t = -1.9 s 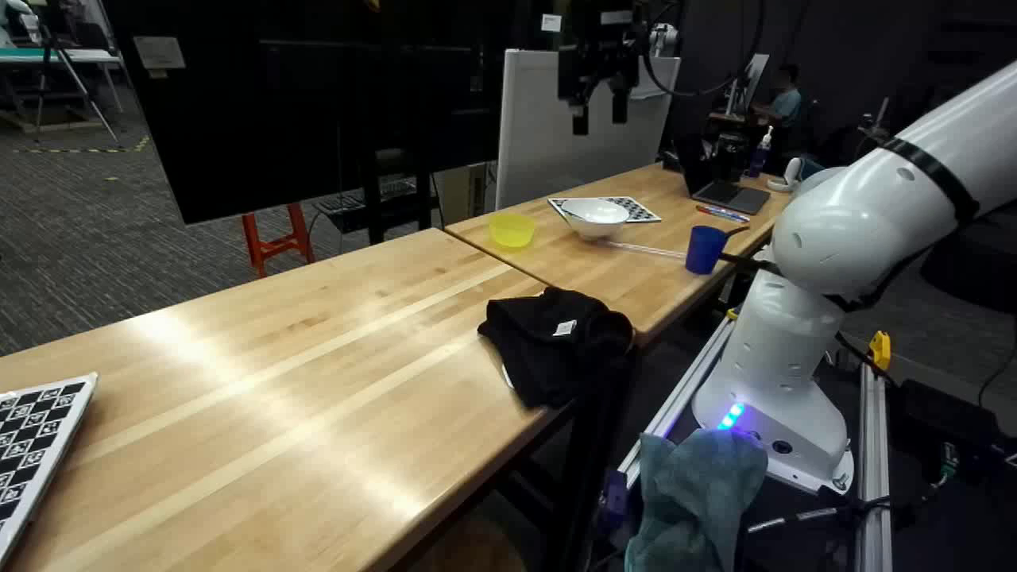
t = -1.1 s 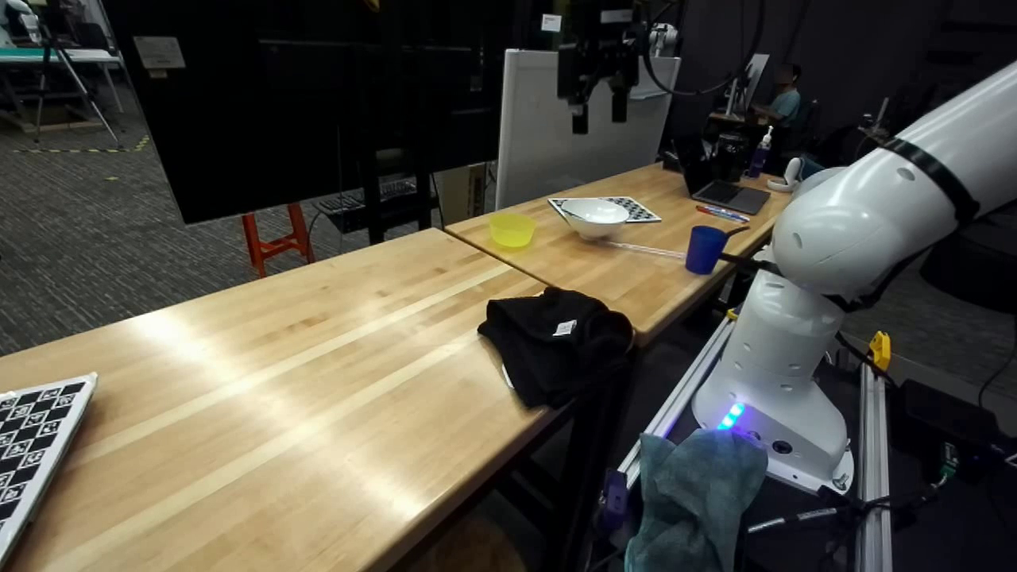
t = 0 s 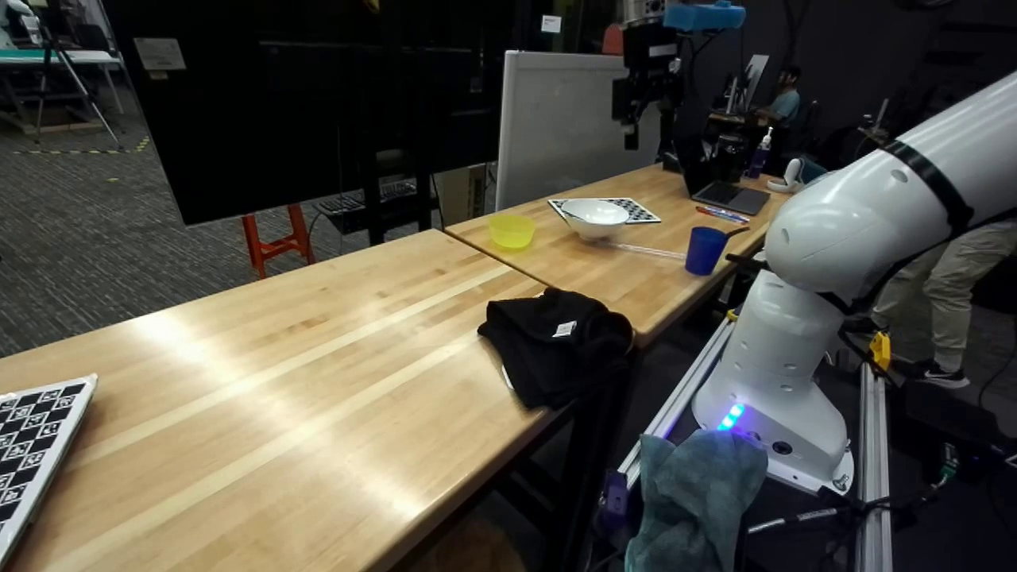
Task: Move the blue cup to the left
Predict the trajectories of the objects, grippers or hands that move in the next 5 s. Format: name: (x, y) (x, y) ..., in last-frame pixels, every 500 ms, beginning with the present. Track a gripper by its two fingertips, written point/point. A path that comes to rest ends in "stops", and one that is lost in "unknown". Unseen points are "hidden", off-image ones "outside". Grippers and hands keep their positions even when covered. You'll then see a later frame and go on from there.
gripper: (664, 138)/(633, 148) (698, 145)/(670, 156) (697, 164)/(673, 171) (696, 164)/(673, 172) (714, 173)/(688, 180) (723, 187)/(695, 193) (713, 208)/(685, 217) (712, 214)/(685, 223) (715, 220)/(688, 229) (717, 227)/(690, 236) (713, 232)/(689, 242)

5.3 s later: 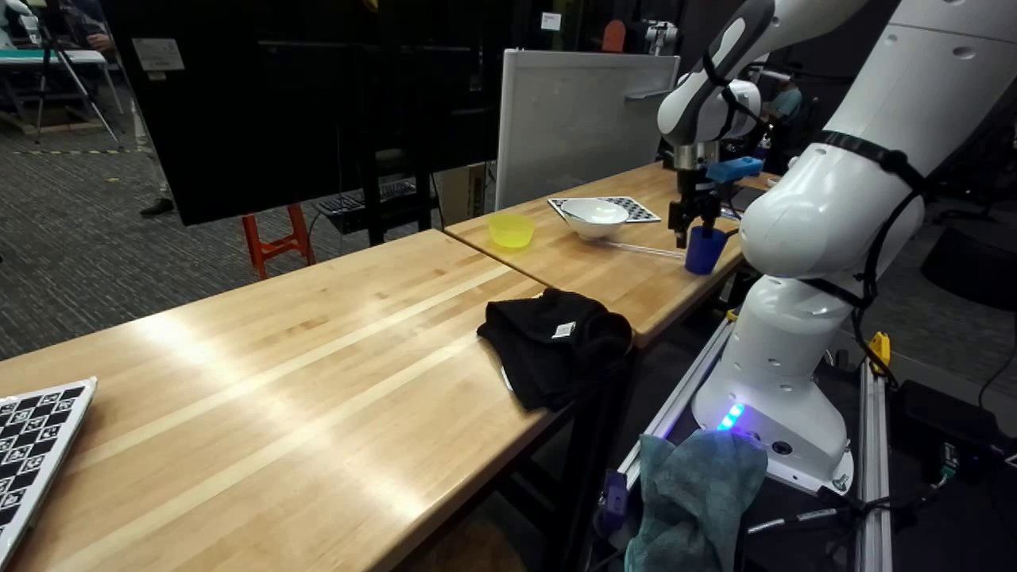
blue cup: (705, 249) (702, 248) (699, 248) (712, 237) (707, 208) (672, 182) (634, 172) (617, 183) (615, 196) (613, 211) (609, 221)
gripper: (707, 237)/(684, 247) (698, 250)/(680, 257) (690, 252)/(686, 253) (705, 242)/(704, 243) (713, 211)/(712, 212) (665, 178)/(664, 179) (628, 172)/(628, 173) (615, 186)/(614, 186) (616, 198)/(615, 198) (612, 214)/(612, 215) (607, 222)/(606, 223)

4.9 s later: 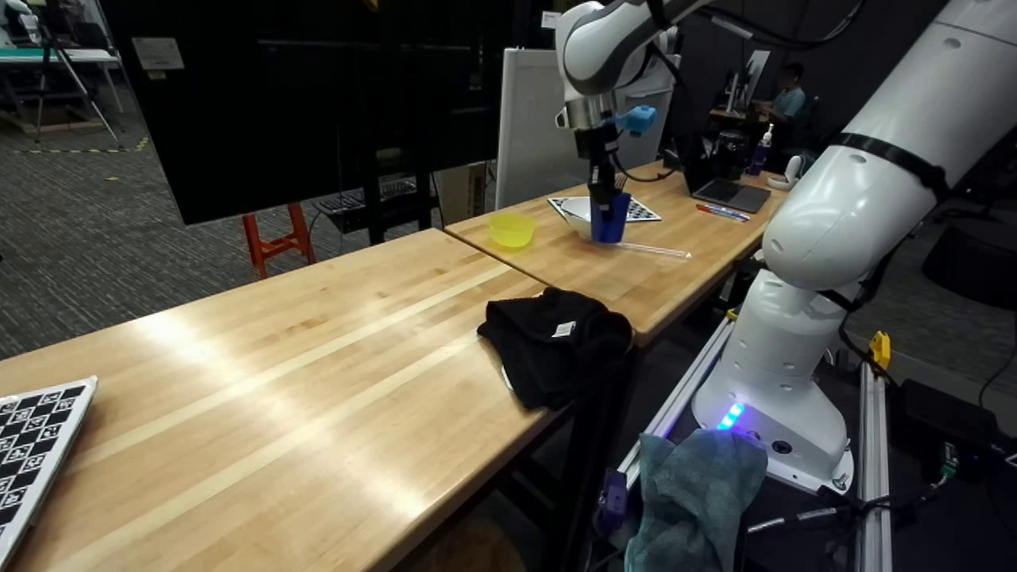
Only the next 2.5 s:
blue cup: (609, 218) (611, 228) (613, 239) (614, 245) stops
gripper: (609, 219)/(608, 220) (603, 234)/(603, 235) (610, 243)/(609, 244) (630, 225)/(627, 232) (695, 162)/(683, 177) (694, 158)/(679, 162)

